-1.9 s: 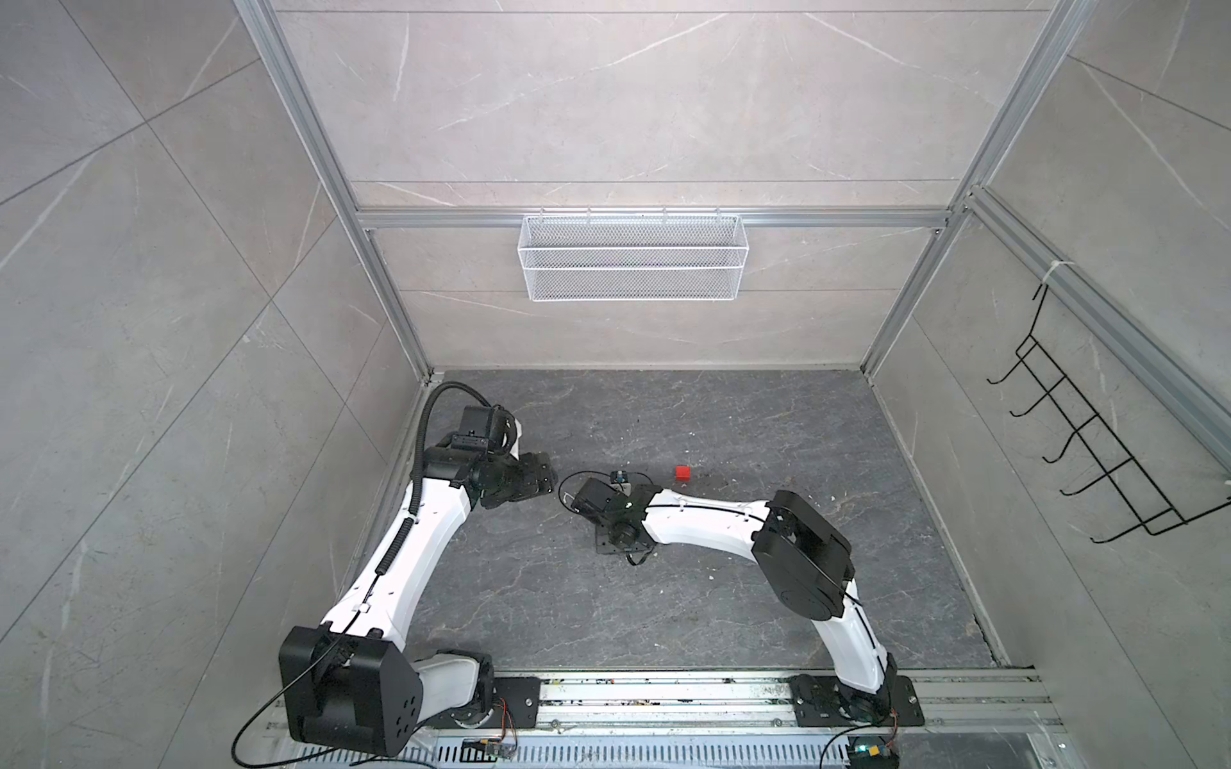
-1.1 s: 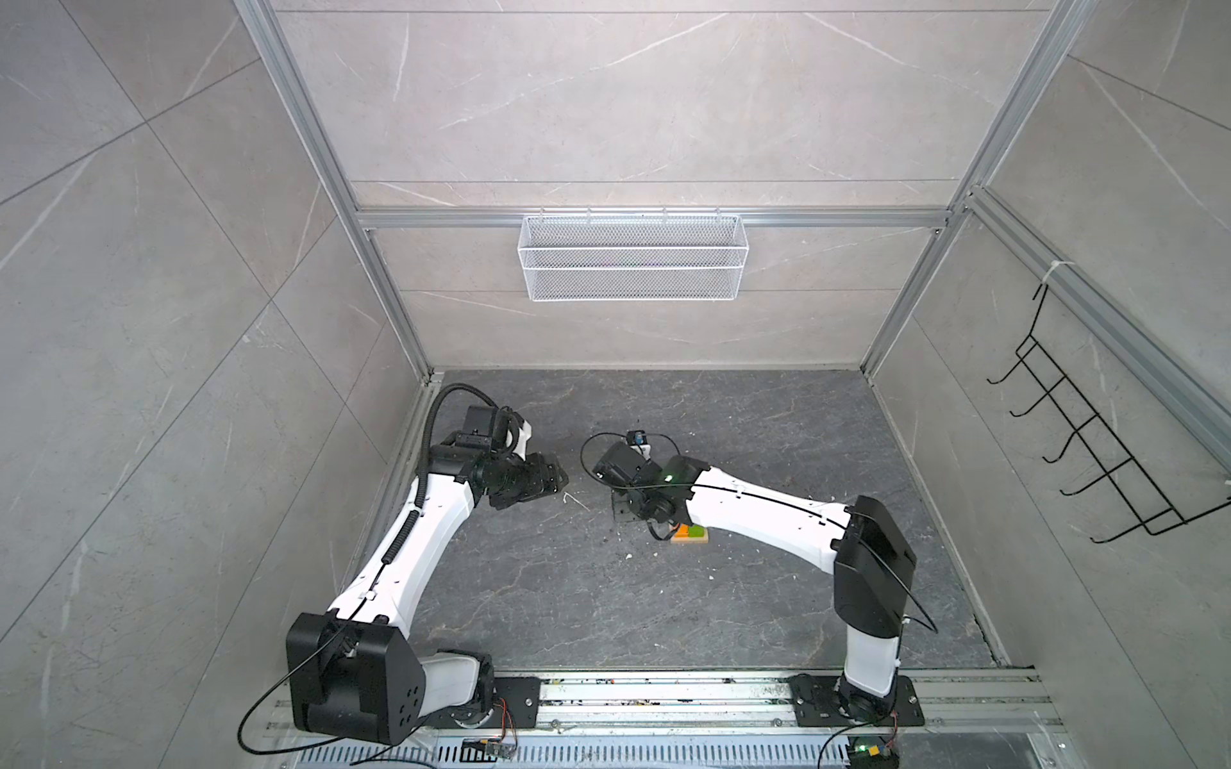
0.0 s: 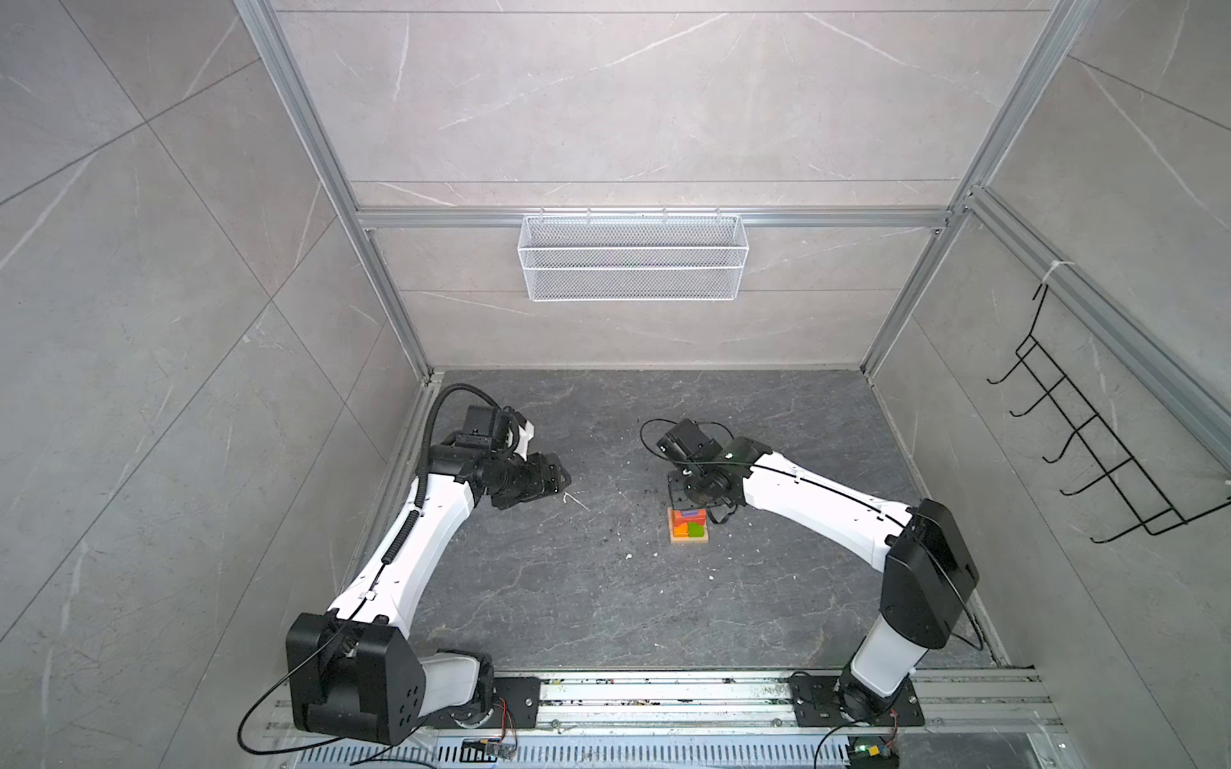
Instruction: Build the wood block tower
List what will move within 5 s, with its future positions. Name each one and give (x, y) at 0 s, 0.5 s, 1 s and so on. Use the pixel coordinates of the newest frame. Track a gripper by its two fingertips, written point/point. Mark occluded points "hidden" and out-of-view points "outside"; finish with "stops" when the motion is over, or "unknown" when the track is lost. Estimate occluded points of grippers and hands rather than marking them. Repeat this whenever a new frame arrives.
right gripper: (679, 504)/(698, 502) (679, 505)/(698, 503) (679, 506)/(698, 504) (679, 506)/(698, 504) (679, 506)/(698, 504) (679, 506)/(698, 504) (677, 506)/(700, 504) (672, 501)/(707, 499) (677, 470)/(710, 468) (677, 463)/(706, 460) (674, 471)/(698, 468)

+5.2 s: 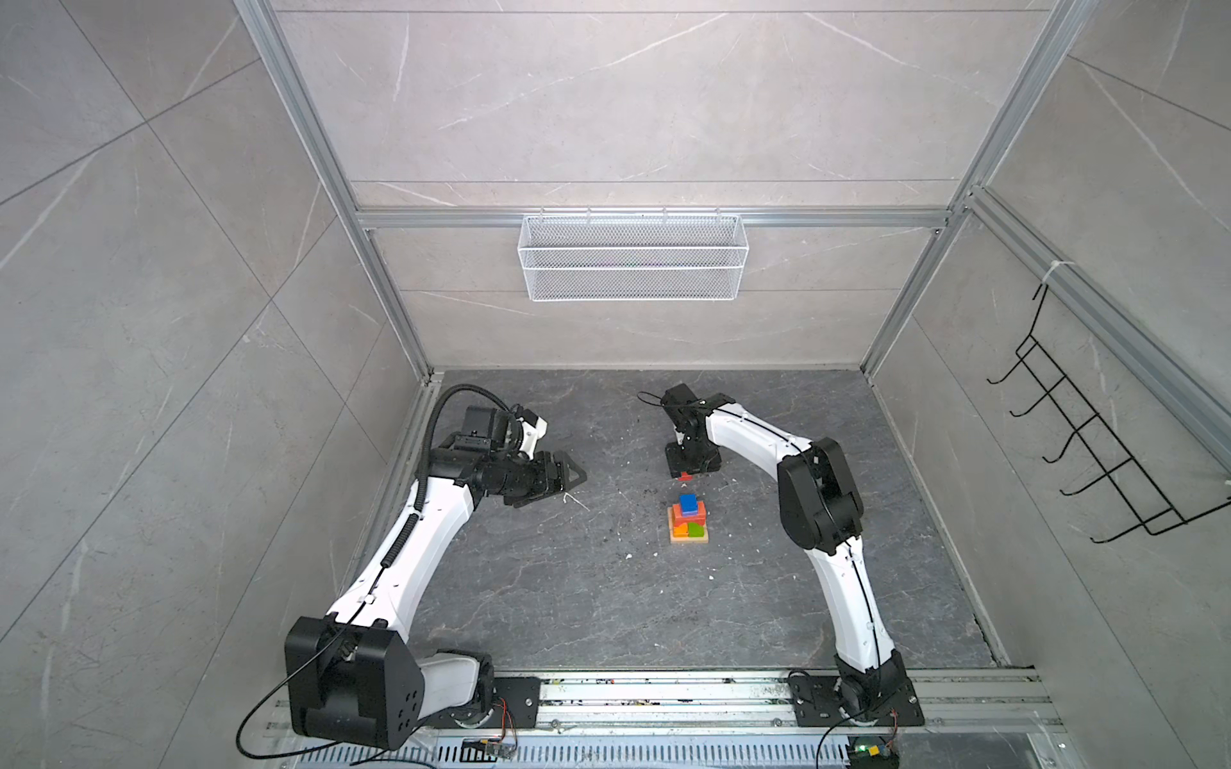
small red block: (683, 473) (707, 487) (731, 500) hidden hidden hidden (742, 509) (742, 509) (744, 512) hidden hidden
right gripper: (673, 475)/(694, 471) (697, 487)/(718, 485) (721, 499)/(741, 498) (731, 505)/(751, 505) (732, 508)/(751, 508) (733, 511)/(752, 511) (731, 510)/(755, 508) (731, 506)/(752, 506) (734, 510)/(753, 511) (729, 507)/(748, 508) (721, 499)/(739, 500)

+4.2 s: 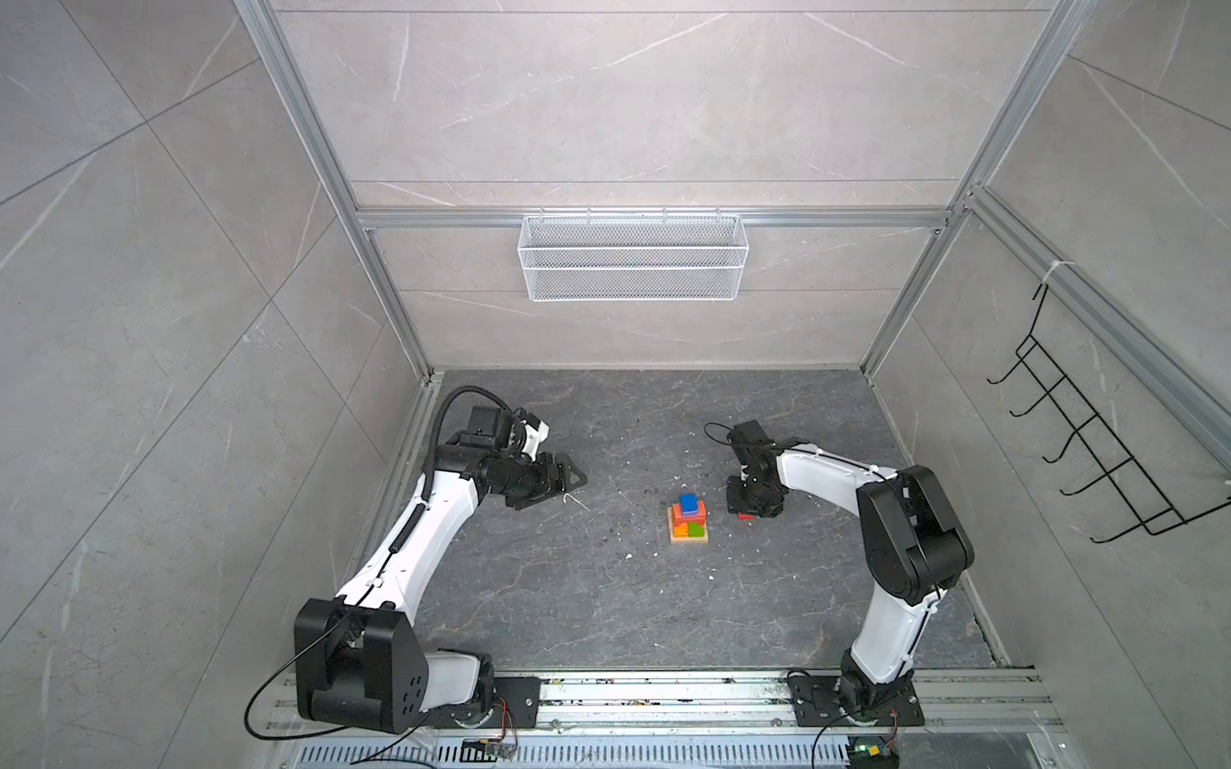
right gripper: (735, 511)/(754, 513) (726, 504)/(744, 505) (717, 496)/(735, 497) (706, 491)/(724, 491) (689, 497)/(708, 497) (679, 499)/(698, 499) stops

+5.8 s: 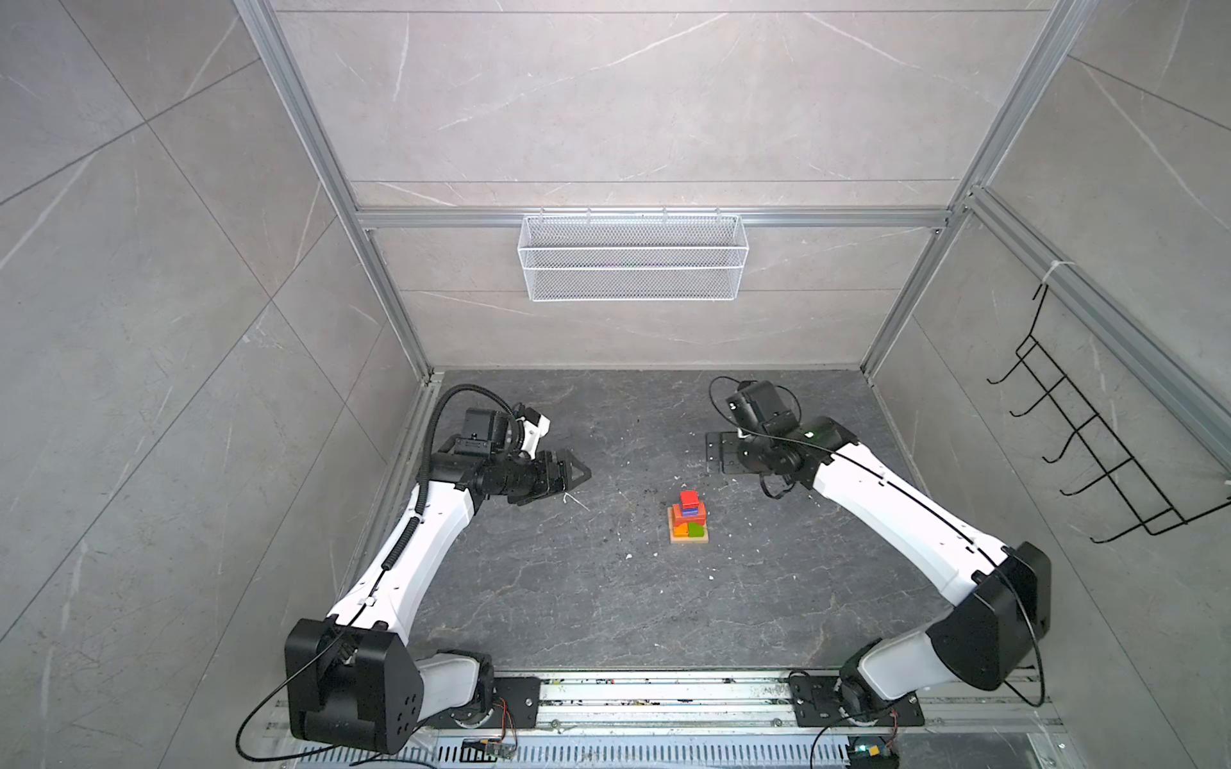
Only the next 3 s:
left gripper: (592, 475)/(587, 467) (581, 471)/(577, 461) (539, 486)/(539, 471) (521, 508)/(519, 494) stops
right gripper: (710, 463)/(727, 465) (775, 471)/(783, 452) (793, 492)/(802, 471) (794, 502)/(804, 479) (794, 506)/(804, 483) (774, 503)/(781, 478) (771, 502)/(777, 477)

